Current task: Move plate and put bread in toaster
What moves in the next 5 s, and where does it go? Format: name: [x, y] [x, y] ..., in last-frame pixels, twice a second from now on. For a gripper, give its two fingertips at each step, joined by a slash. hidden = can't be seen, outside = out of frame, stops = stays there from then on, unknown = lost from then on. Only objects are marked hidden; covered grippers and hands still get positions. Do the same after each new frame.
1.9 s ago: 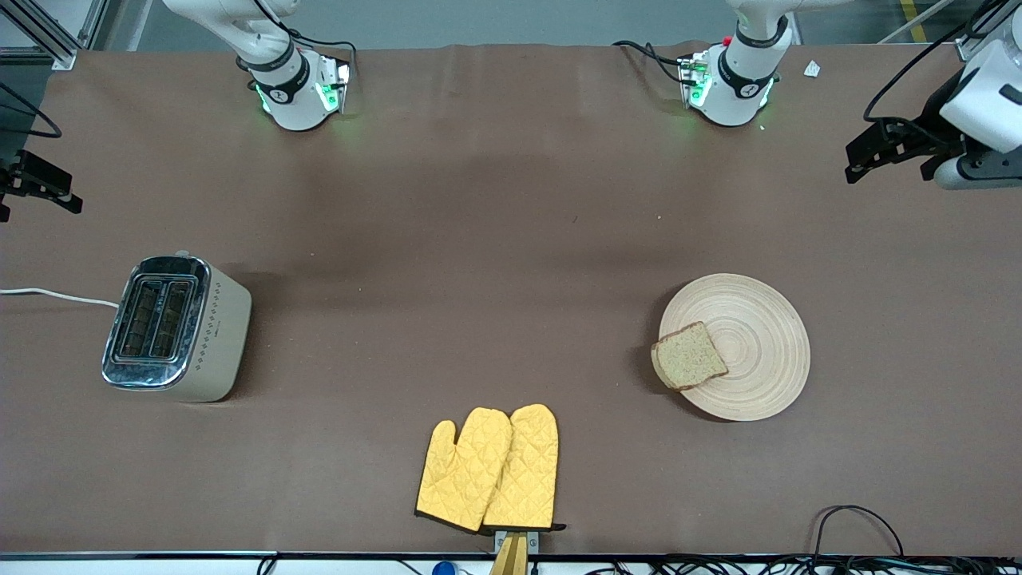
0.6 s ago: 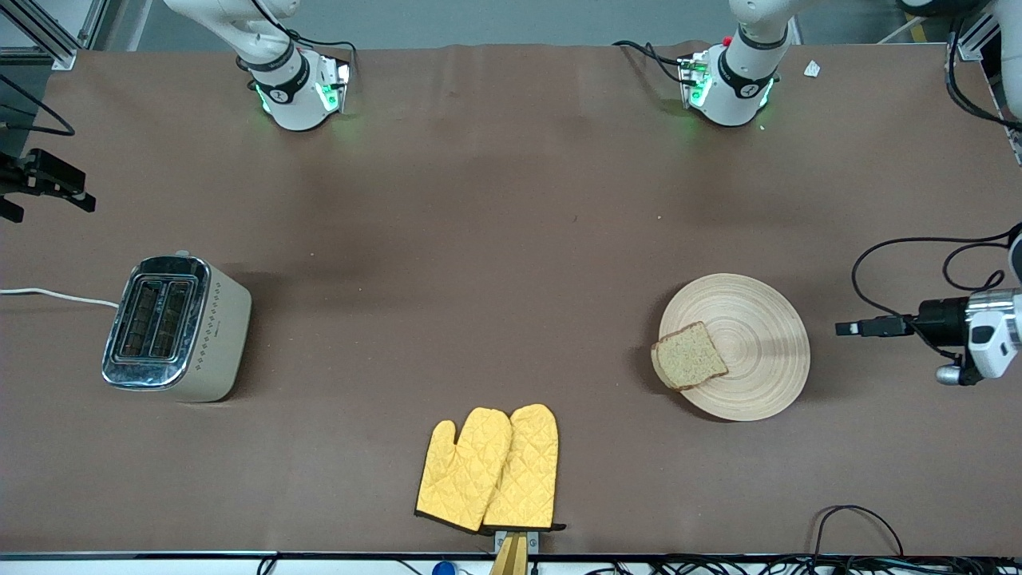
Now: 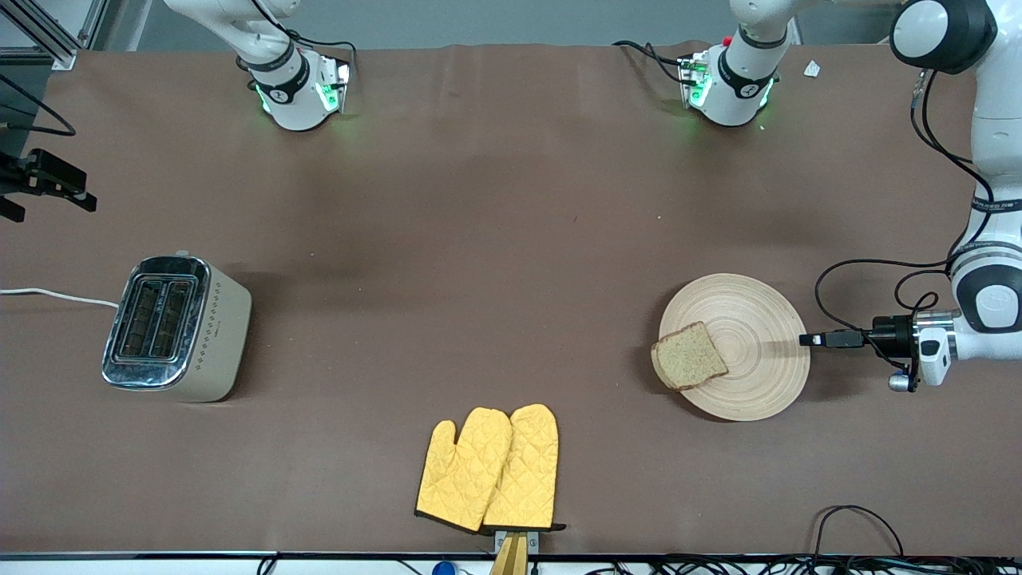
round wooden plate: [735, 347] [735, 347] [735, 347] [732, 347] [694, 348] [634, 343] [521, 324] [468, 312] stops
slice of bread: [688, 356] [688, 356] [688, 356] [686, 356] [643, 352] [580, 343] [467, 323] [419, 315] stops
robot's left gripper: [801, 341]/[810, 339] [789, 339]/[796, 338] [783, 338]/[787, 338] [782, 338]/[783, 339] [765, 345]/[766, 346] [698, 349]/[699, 350] [563, 318]/[565, 319] [518, 311]/[520, 312] [514, 313]/[523, 317] [600, 374]/[622, 374] [686, 364]/[722, 355]
robot's right gripper: [26, 215]/[92, 206] [30, 212]/[96, 202] [33, 212]/[98, 202] [42, 212]/[107, 201] [45, 211]/[110, 200] [46, 212]/[110, 200] [75, 245]/[133, 230] [158, 297]/[207, 288] [262, 307]/[307, 303] [323, 306]/[365, 300] [347, 314]/[387, 309]

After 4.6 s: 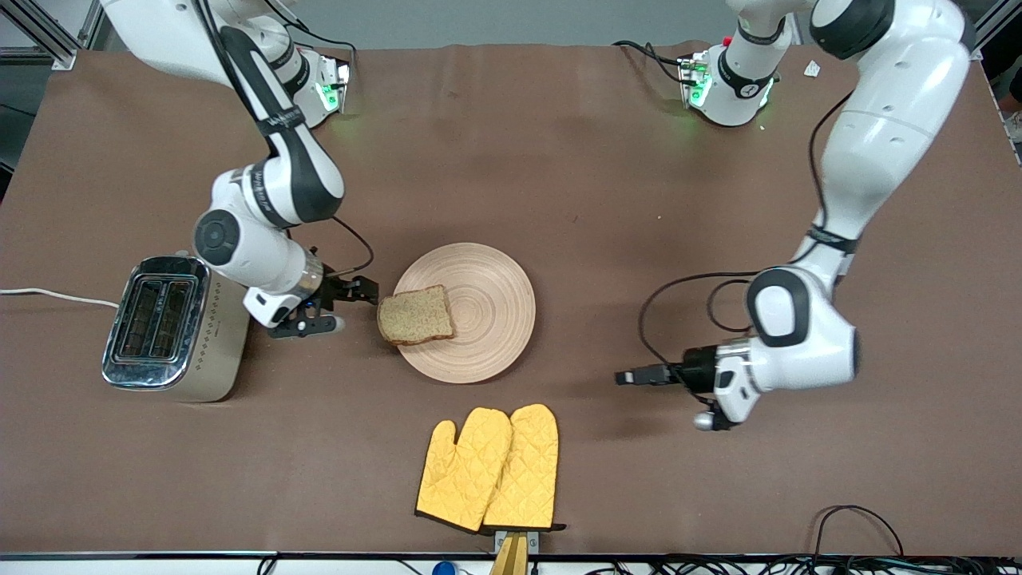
slice of bread: [415, 315] [415, 315] [415, 315] [415, 315] [415, 315] [416, 314] [414, 310] [354, 302] [254, 316] [146, 315] [123, 300]
robot's left gripper: [614, 378]/[637, 377] [693, 356]/[732, 346] [793, 291]/[851, 281] [852, 213]/[923, 206] [853, 204]/[923, 198] [850, 205]/[920, 199] [849, 204]/[919, 199] [850, 202]/[921, 196] [842, 200]/[913, 196] [841, 200]/[911, 196] [834, 199]/[904, 196]
robot's right gripper: [330, 306]/[371, 300] [348, 315]/[388, 310] [366, 315]/[400, 311] [369, 317]/[398, 314] [378, 316]/[392, 315] [384, 314]/[388, 314] [388, 307]/[392, 307] [329, 295]/[334, 295] [221, 308]/[227, 308] [113, 293]/[120, 294] [90, 270]/[97, 273]

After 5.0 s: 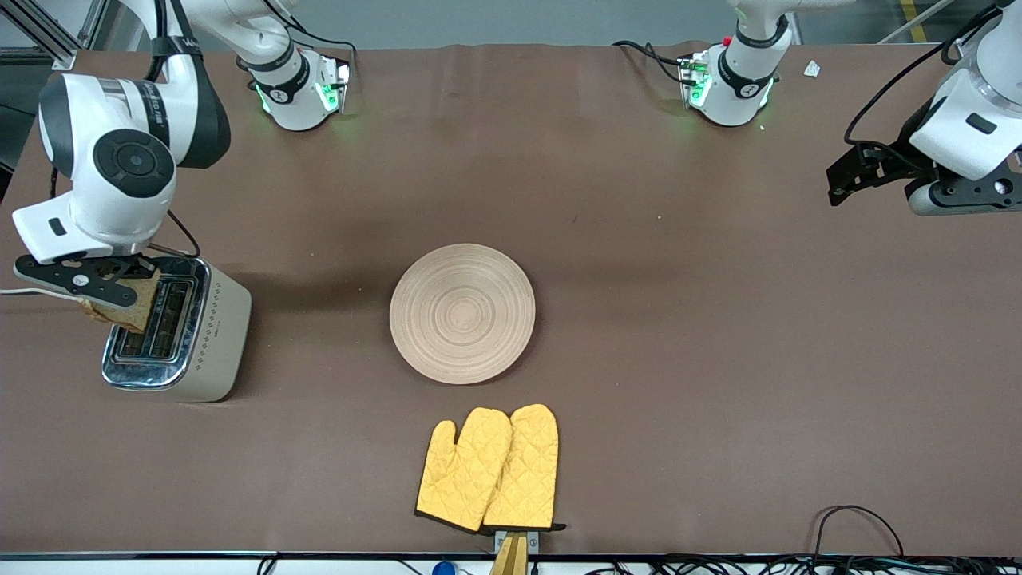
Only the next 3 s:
slice of bread: [121, 299] [141, 310] [148, 317] [155, 323] stops
robot's right gripper: [90, 271]/[97, 273] [110, 281]/[116, 283] [135, 296]/[141, 297] [148, 306]/[161, 310] [146, 304]/[200, 323] [104, 265]/[165, 279] [14, 199]/[87, 202]

